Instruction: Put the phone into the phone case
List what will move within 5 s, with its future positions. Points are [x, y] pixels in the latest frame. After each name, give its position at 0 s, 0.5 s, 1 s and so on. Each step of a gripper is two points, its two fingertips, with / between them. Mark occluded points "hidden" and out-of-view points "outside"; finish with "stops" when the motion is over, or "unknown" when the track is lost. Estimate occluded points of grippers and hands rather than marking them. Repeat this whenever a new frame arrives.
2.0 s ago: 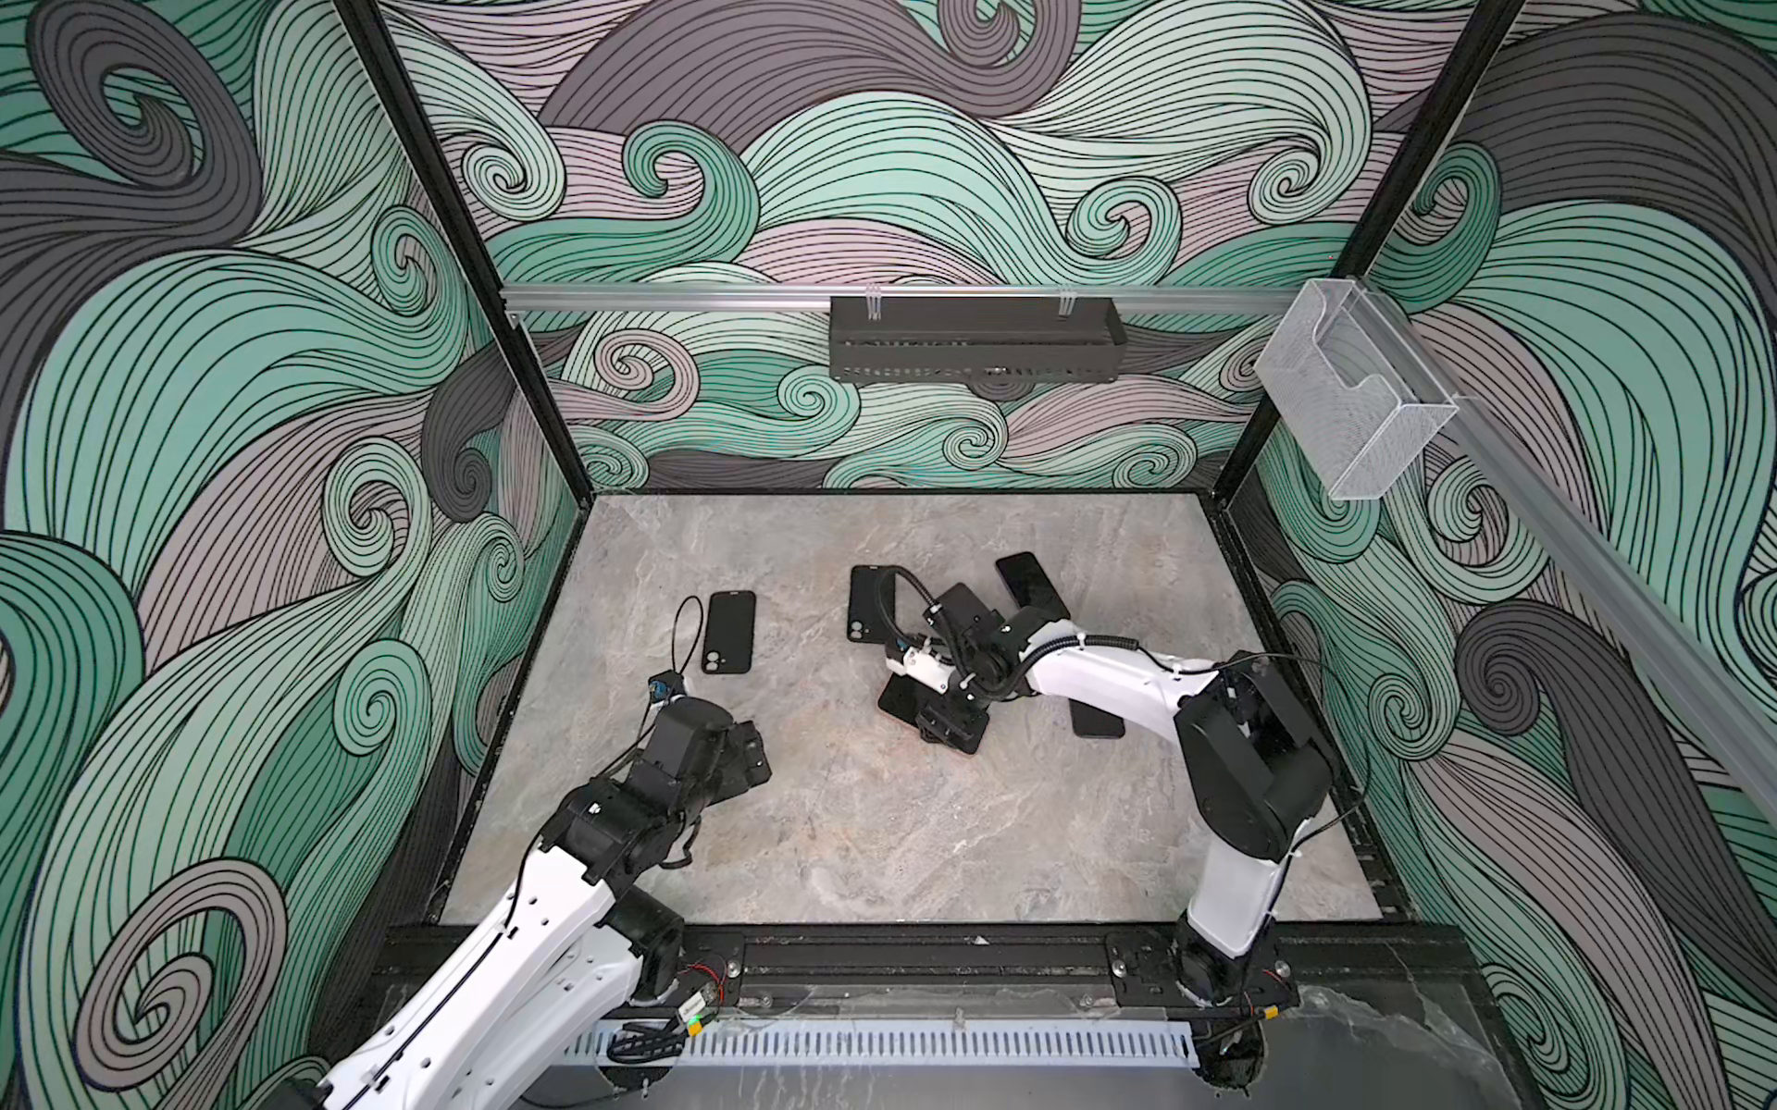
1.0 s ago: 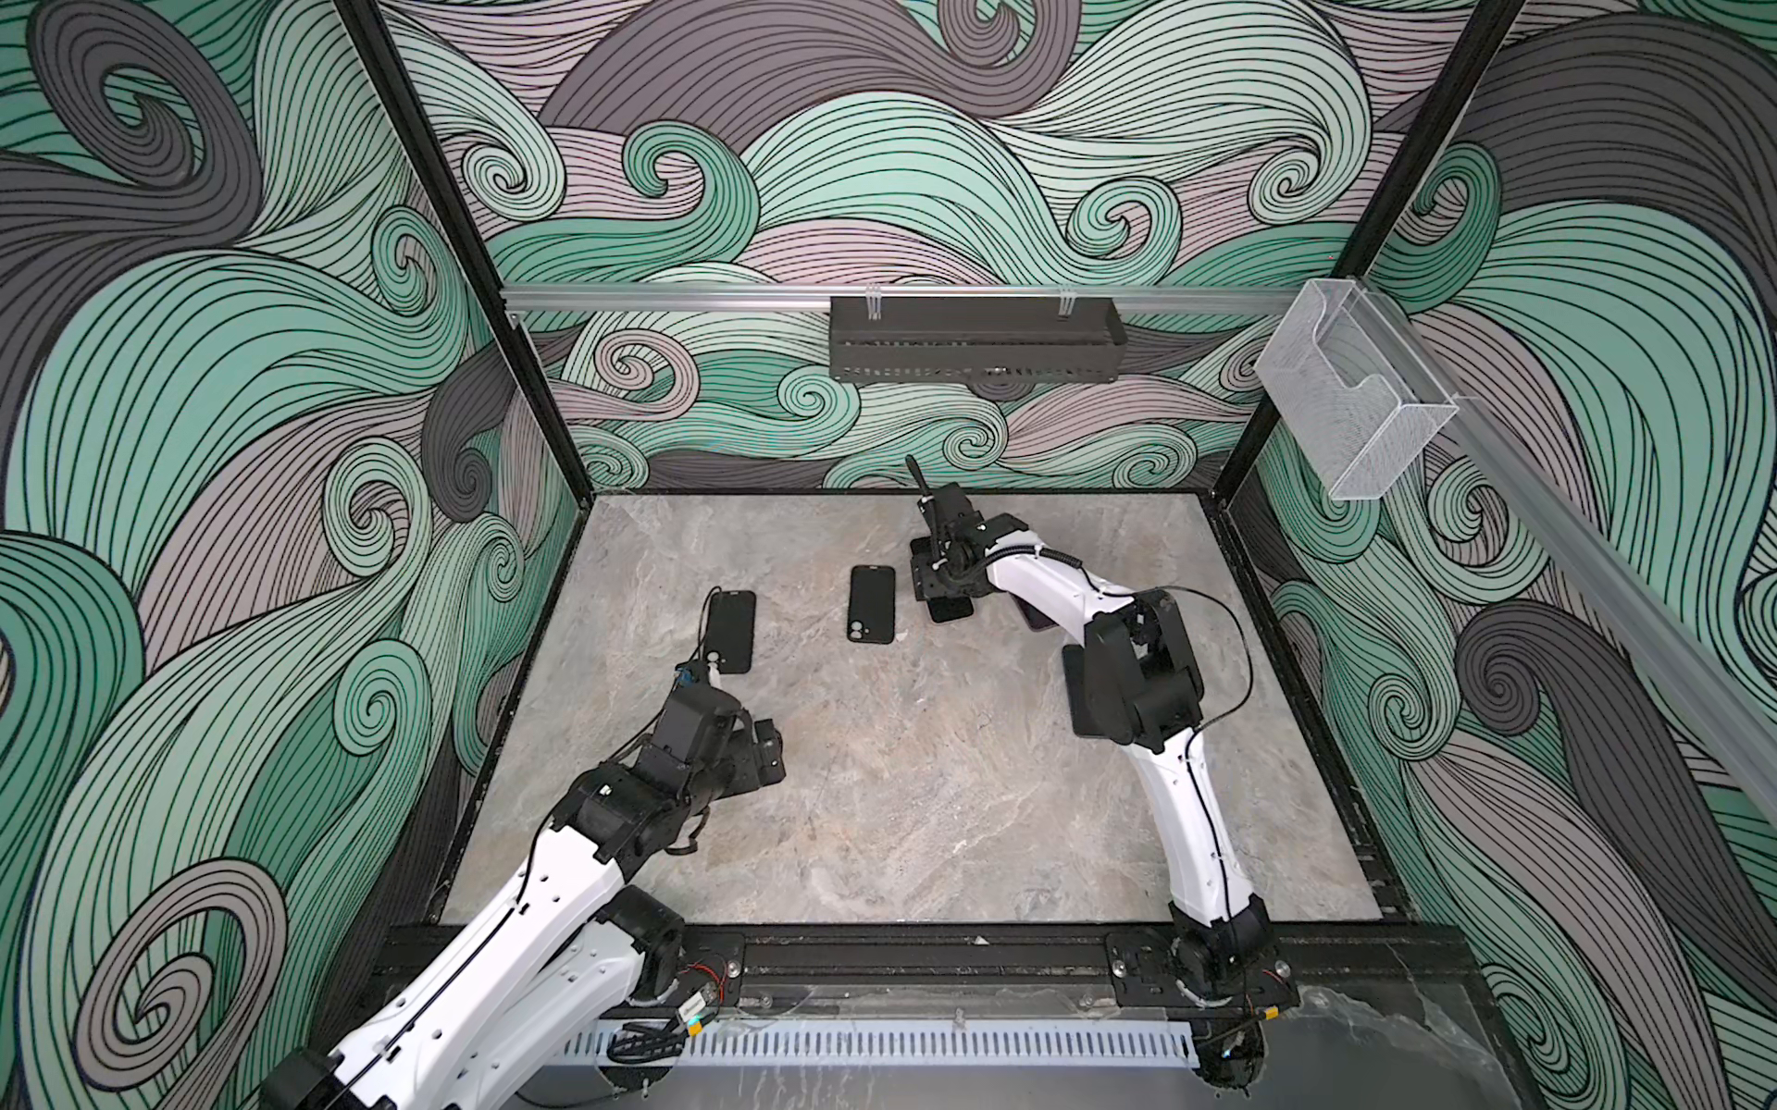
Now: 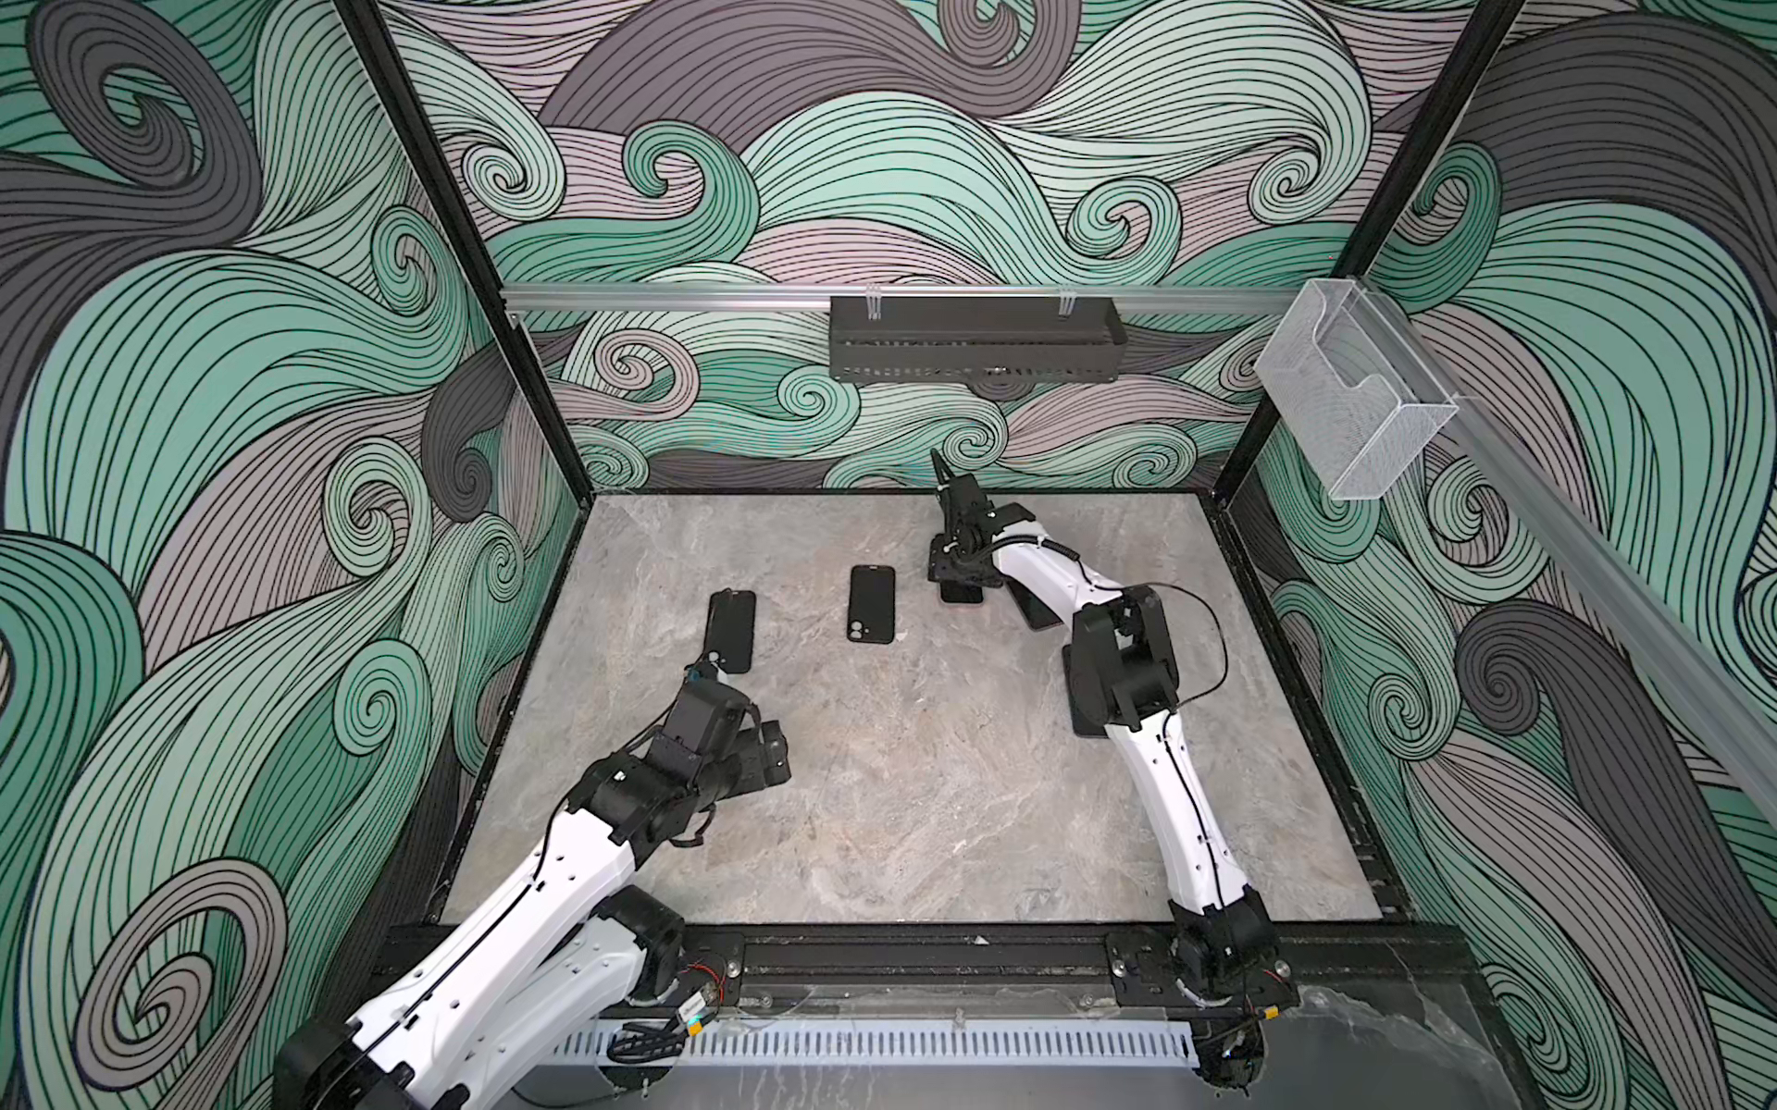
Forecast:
black phone case: [872, 602] [872, 602] [872, 602] [872, 602] [872, 602] [872, 602] [872, 602] [867, 607] [866, 639] [899, 700] [916, 743]
robot's left gripper: [715, 762]/[784, 744] [725, 745]/[794, 727] [747, 691]/[811, 677] [793, 614]/[831, 611] [826, 611]/[852, 610] [839, 608]/[856, 608] [845, 606]/[851, 606] [846, 609]/[847, 609] [844, 629]/[845, 630] [885, 683]/[885, 685] [912, 726]/[912, 727]
robot's right gripper: [941, 569]/[982, 574] [936, 568]/[984, 574] [942, 565]/[999, 565] [984, 631]/[1043, 623] [1021, 678]/[1083, 671] [1034, 685]/[1096, 681] [1041, 683]/[1104, 679] [1043, 688]/[1106, 684] stops

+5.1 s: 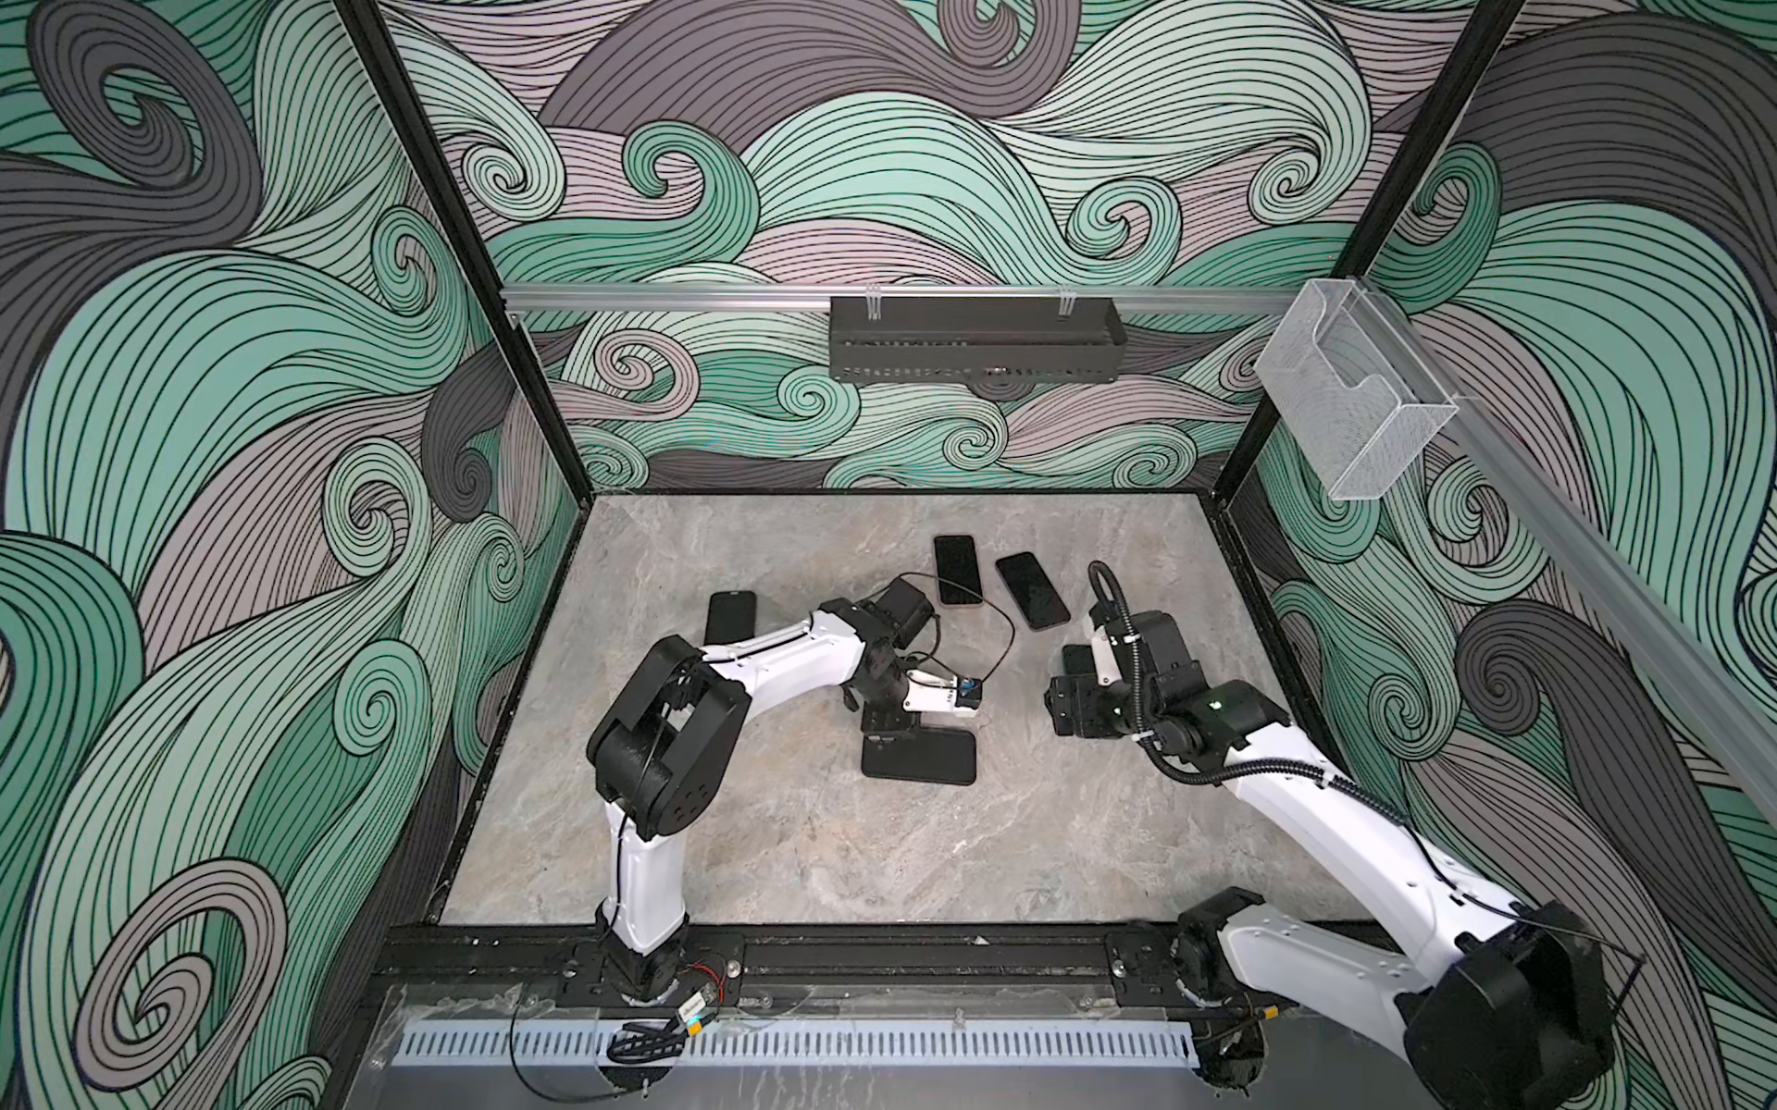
robot's left gripper: [916, 727]/[916, 728] [912, 728]/[912, 731] [910, 717]/[912, 745] [900, 655]/[920, 720] [802, 607]/[862, 647] [697, 632]/[772, 635] [679, 658]/[754, 650] stops
robot's right gripper: [1048, 699]/[1112, 695] [1050, 698]/[1116, 694] [1050, 698]/[1118, 693] [1040, 680]/[1108, 669] [1029, 625]/[1089, 611] [1010, 613]/[1064, 598] [1007, 599]/[1057, 589] [1009, 595]/[1056, 586] [1016, 600]/[1056, 590] [1007, 606]/[1045, 596] [1004, 627]/[1044, 621]

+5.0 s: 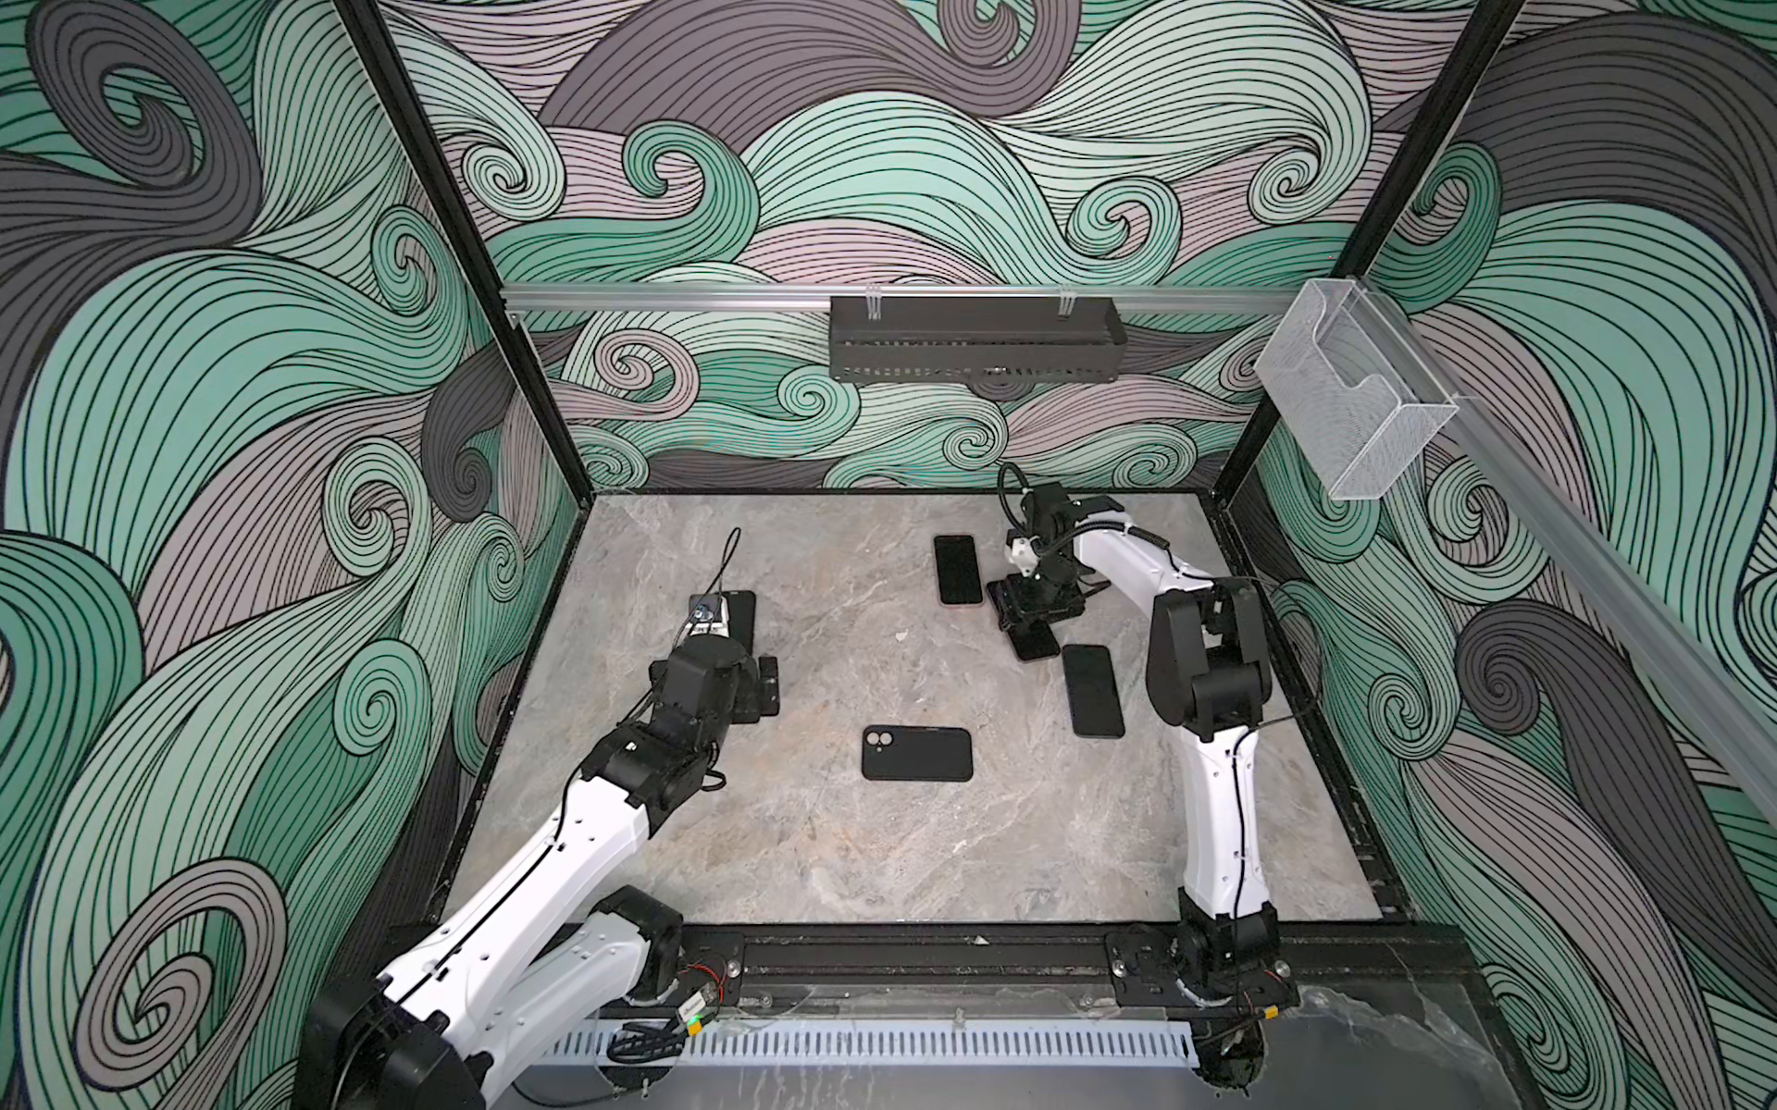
black smartphone: [1022, 619] [1005, 622] [961, 655] [916, 663] [908, 669] [904, 657] [899, 645] [899, 617] [905, 580] stops
robot's left gripper: [689, 662]/[765, 659] [738, 647]/[808, 647] [796, 635]/[856, 639] [849, 639]/[883, 640] [871, 642]/[889, 642] [886, 639]/[890, 639] [883, 631]/[886, 630] [860, 599]/[863, 598] [861, 569]/[863, 568] stops
robot's right gripper: [1004, 626]/[1044, 621] [986, 632]/[1027, 624] [941, 670]/[980, 653] [903, 684]/[939, 657] [895, 694]/[929, 662] [896, 691]/[931, 657] [918, 700]/[966, 655] [956, 657]/[983, 657] [951, 615]/[962, 619] [947, 597]/[951, 602] [947, 587]/[947, 589]

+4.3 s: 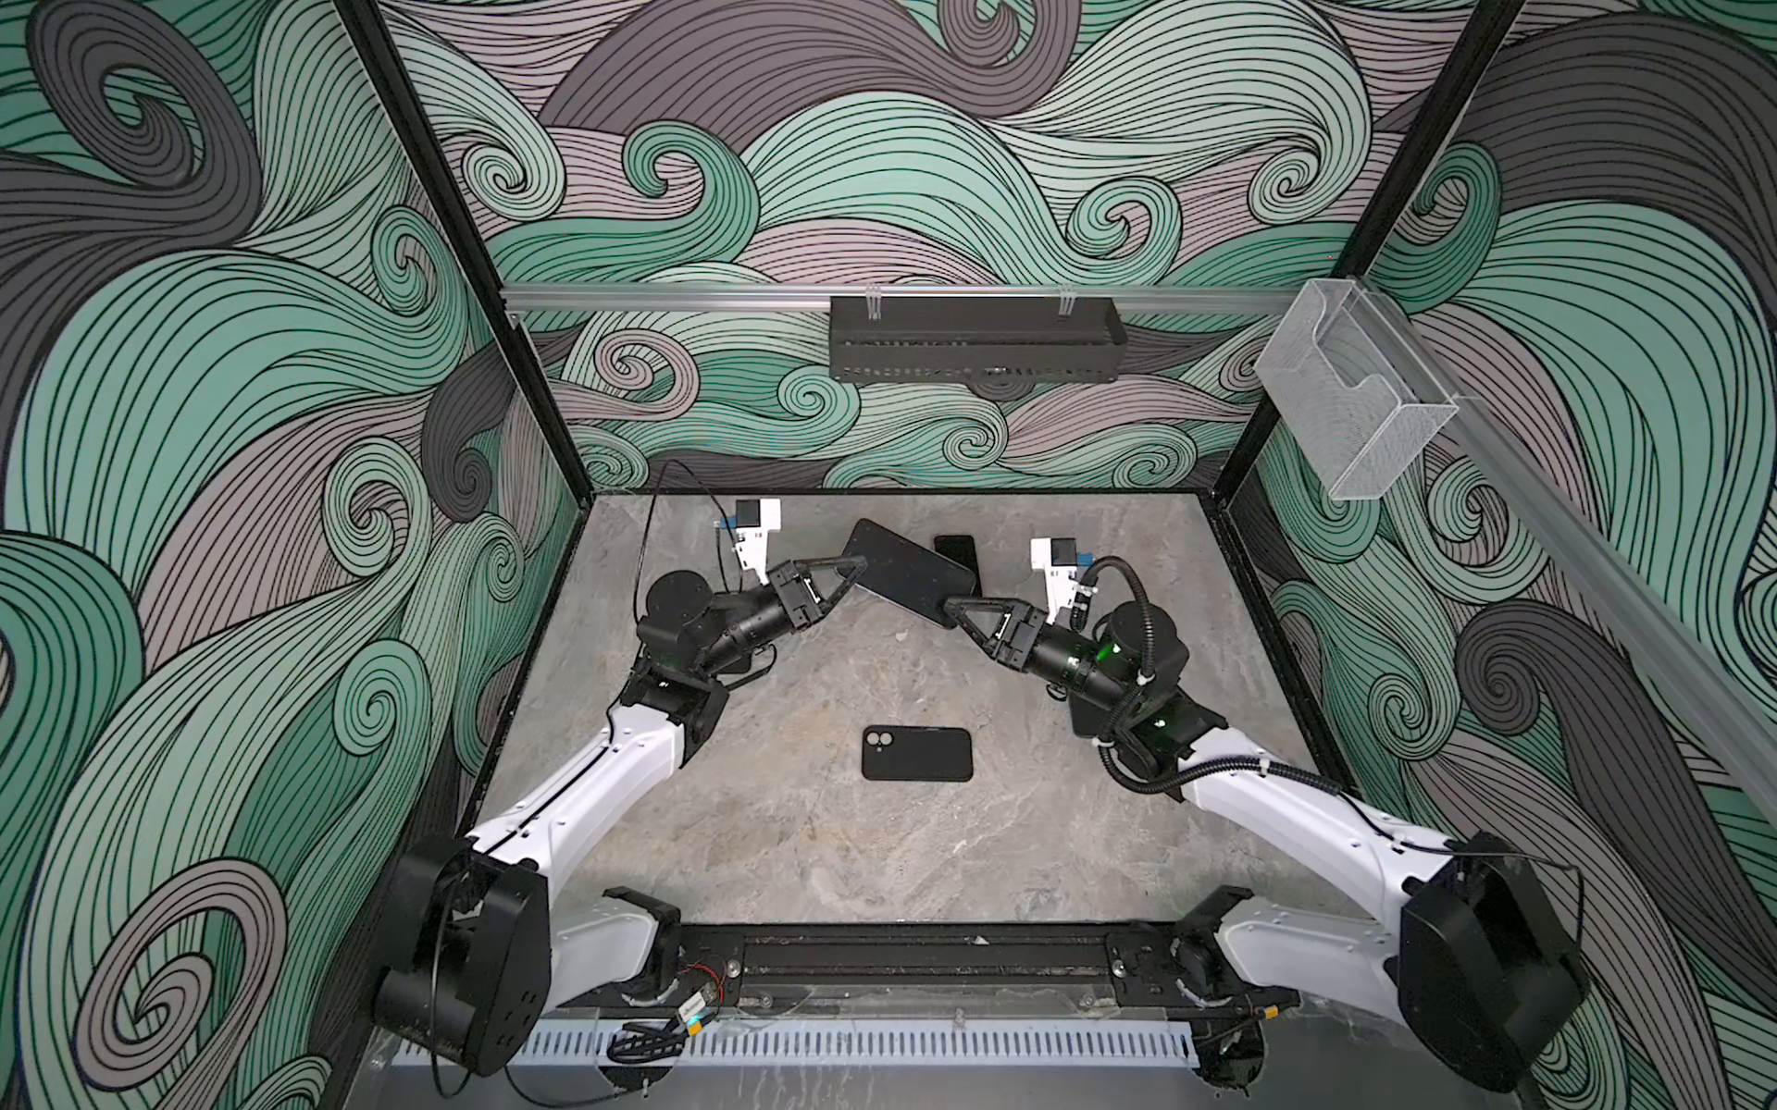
black smartphone: [908, 572] [908, 572] [908, 572] [913, 579] [938, 614] [945, 679] [941, 726] [928, 732] [916, 738] stops
robot's left gripper: [861, 561]/[863, 560] [861, 558]/[862, 557] [861, 558]/[861, 557] [855, 573]/[862, 565] [820, 626]/[848, 613] [793, 675]/[834, 666] [794, 728]/[839, 719] [828, 746]/[861, 742] [843, 756]/[867, 753] stops
robot's right gripper: [947, 601]/[953, 606] [946, 591]/[948, 594] [948, 585]/[948, 586] [950, 592]/[951, 593] [975, 620]/[977, 621] [988, 691]/[991, 692] [970, 726]/[974, 727] [956, 727]/[959, 728] [949, 733]/[952, 735] stops

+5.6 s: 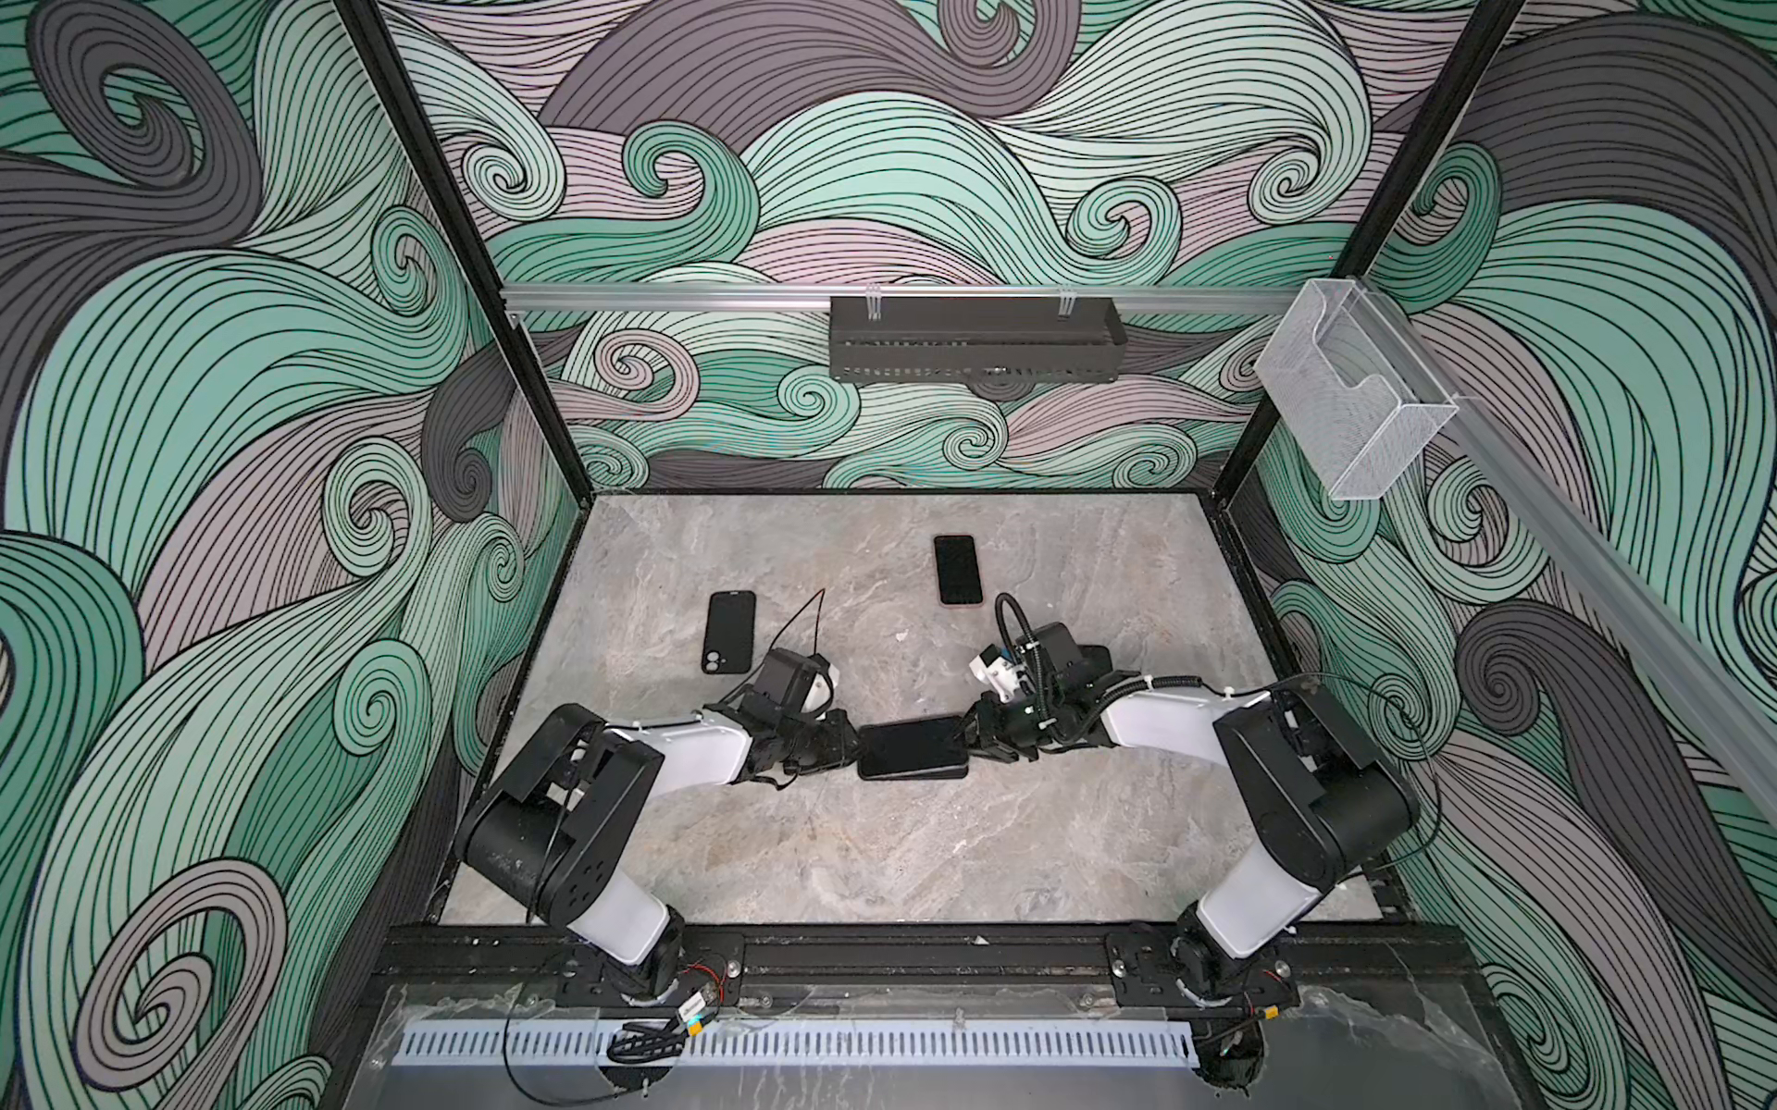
robot's left gripper: [857, 753]/[868, 750] [858, 752]/[868, 749] [855, 756]/[874, 750] [859, 761]/[873, 758] [861, 762]/[873, 759] [862, 760]/[873, 757] [862, 758]/[873, 755] [861, 756]/[872, 754] [851, 754]/[873, 749] [858, 720]/[877, 715] [851, 732]/[866, 728]
robot's right gripper: [946, 744]/[956, 748] [957, 748]/[973, 753] [973, 753]/[988, 755] [969, 771]/[978, 771] [967, 772]/[972, 772] [966, 773]/[971, 773] [966, 774]/[971, 775] [968, 773]/[974, 772] [979, 750]/[992, 747] [966, 723]/[977, 723] [963, 734]/[970, 734]

